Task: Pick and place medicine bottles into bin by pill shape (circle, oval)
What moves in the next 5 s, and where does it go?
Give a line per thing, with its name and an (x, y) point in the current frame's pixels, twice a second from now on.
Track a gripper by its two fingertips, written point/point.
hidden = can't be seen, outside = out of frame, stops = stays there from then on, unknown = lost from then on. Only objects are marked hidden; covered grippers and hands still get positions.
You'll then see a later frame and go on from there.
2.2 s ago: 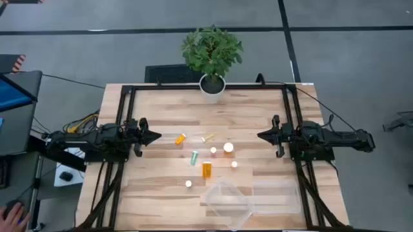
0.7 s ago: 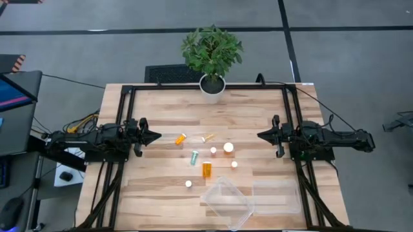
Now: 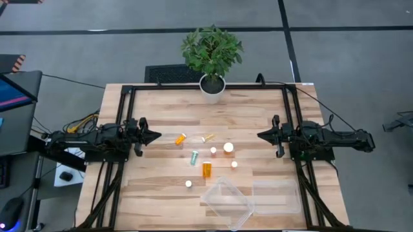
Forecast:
robot's left gripper: (161, 134)/(161, 134) (160, 129)/(160, 129) (151, 112)/(151, 113) (146, 106)/(142, 108) (146, 106)/(142, 108) (147, 107)/(144, 109) stops
robot's right gripper: (257, 136)/(257, 135) (257, 136)/(257, 134) (268, 124)/(268, 123) (257, 123)/(258, 116) (240, 135)/(241, 126) (231, 149)/(231, 139) (227, 155)/(226, 141) (225, 154)/(225, 141) (227, 153)/(227, 142) (227, 150)/(228, 143) (225, 148)/(226, 142)

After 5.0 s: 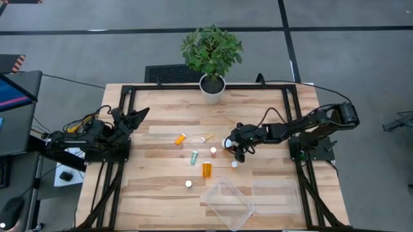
large amber pill bottle with white cap: (227, 145) (241, 146) (260, 167) (267, 183) (265, 188) (264, 193) (261, 194) stops
robot's right gripper: (225, 148)/(226, 142) (241, 146)/(241, 139) (263, 174)/(260, 168) (266, 188)/(264, 180) (264, 192)/(262, 182) (263, 200)/(261, 190) (261, 200)/(259, 191) (261, 203)/(259, 191) (261, 202)/(258, 188) (253, 176)/(252, 163) (244, 152)/(245, 139)

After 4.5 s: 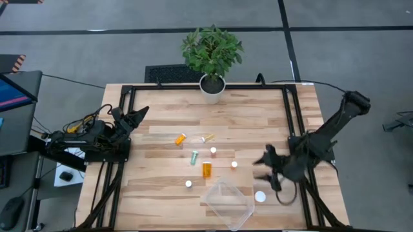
small amber pill bottle with white cap: (234, 166) (234, 166) (234, 166) (234, 166) hidden hidden hidden hidden (256, 166) (264, 175) (273, 184)
robot's right gripper: (253, 176)/(252, 163) (244, 152)/(245, 139) (241, 157)/(242, 144) (235, 166)/(234, 154) (234, 174)/(232, 161) (233, 172)/(231, 160) (233, 169)/(232, 162) (234, 167)/(233, 163) (244, 165)/(244, 160) (266, 175)/(267, 170) (272, 187)/(272, 181)

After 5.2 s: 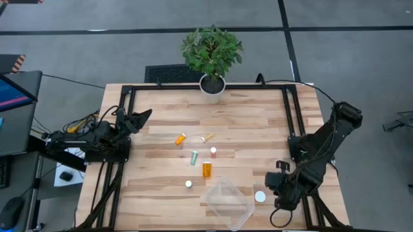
robot's left gripper: (152, 110)/(151, 112) (152, 110)/(151, 112) (152, 110)/(151, 112) (152, 110)/(151, 112) (152, 110)/(151, 112) (152, 110)/(151, 112) (153, 111)/(153, 113) (154, 113)/(153, 115) (156, 117)/(155, 119) stops
robot's right gripper: (271, 190)/(272, 185) (267, 190)/(267, 185) (266, 192)/(267, 186) (266, 194)/(267, 184) (264, 188)/(264, 177) (244, 160)/(243, 149) (222, 154)/(220, 144) (211, 156)/(208, 147) (200, 163)/(195, 154) (195, 179)/(190, 170) (190, 185)/(184, 175)

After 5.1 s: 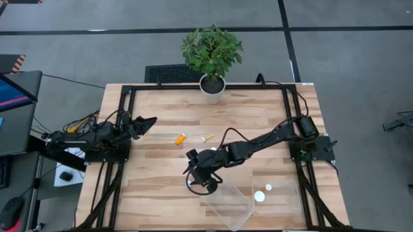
small green pill bottle with white cap: (188, 184) (188, 184) (188, 184) (188, 184) (188, 184) (189, 185) (189, 185) (190, 184) (196, 190) (202, 168) (202, 161)
robot's left gripper: (157, 118)/(156, 121) (159, 127)/(156, 131) (181, 162)/(182, 171) (183, 175)/(186, 188) (182, 181)/(186, 193) (189, 182)/(193, 194) (190, 183)/(192, 190) (192, 184)/(193, 188) (200, 191)/(201, 195) (205, 169)/(204, 174) (207, 160)/(206, 164)
robot's right gripper: (190, 185)/(184, 175) (200, 169)/(196, 157) (223, 158)/(219, 146) (225, 163)/(221, 151) (225, 163)/(222, 151) (226, 163)/(222, 151) (228, 166)/(224, 154) (228, 166)/(224, 154) (227, 166)/(223, 154) (223, 170)/(218, 158) (211, 160)/(208, 147)

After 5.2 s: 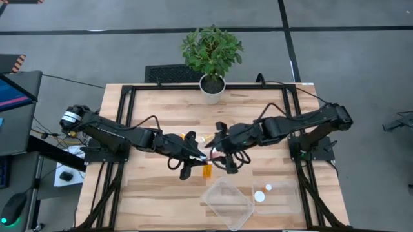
small green pill bottle with white cap: (203, 159) (201, 158) (199, 159) (199, 159) (199, 159) (199, 159) (201, 156) (240, 157) (251, 170) (262, 182) (272, 195)
robot's left gripper: (207, 159)/(207, 164) (205, 159)/(205, 163) (203, 159)/(203, 163) (203, 159)/(203, 163) (203, 159)/(203, 163) (203, 158)/(203, 163) (199, 157)/(199, 168) (196, 154)/(196, 166) (196, 151)/(197, 163) (196, 145)/(198, 157) (197, 142)/(199, 154)
robot's right gripper: (206, 161)/(204, 148) (203, 164)/(201, 151) (201, 163)/(199, 150) (200, 163)/(198, 152) (199, 162)/(198, 154) (199, 161)/(198, 155) (203, 161)/(202, 155) (238, 162)/(238, 156) (265, 184)/(265, 178) (272, 191)/(272, 184) (269, 197)/(269, 191)

